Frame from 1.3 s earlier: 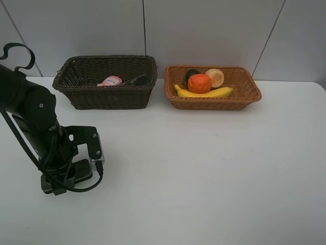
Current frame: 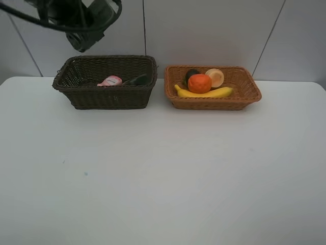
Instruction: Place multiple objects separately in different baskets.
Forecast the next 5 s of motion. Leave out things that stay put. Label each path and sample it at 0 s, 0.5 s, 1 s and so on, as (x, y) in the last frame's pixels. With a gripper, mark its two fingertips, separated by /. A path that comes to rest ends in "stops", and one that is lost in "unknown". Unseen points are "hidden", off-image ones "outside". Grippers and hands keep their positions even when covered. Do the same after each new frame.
dark whiteboard eraser: (91, 26) (94, 43) (97, 61) (98, 74) (97, 81) stops
black robot gripper: (100, 35)/(87, 21) (104, 52)/(91, 41) (107, 69)/(96, 61) (110, 78)/(103, 71) (111, 76)/(113, 68) (108, 67)/(112, 57) outside outside outside outside outside

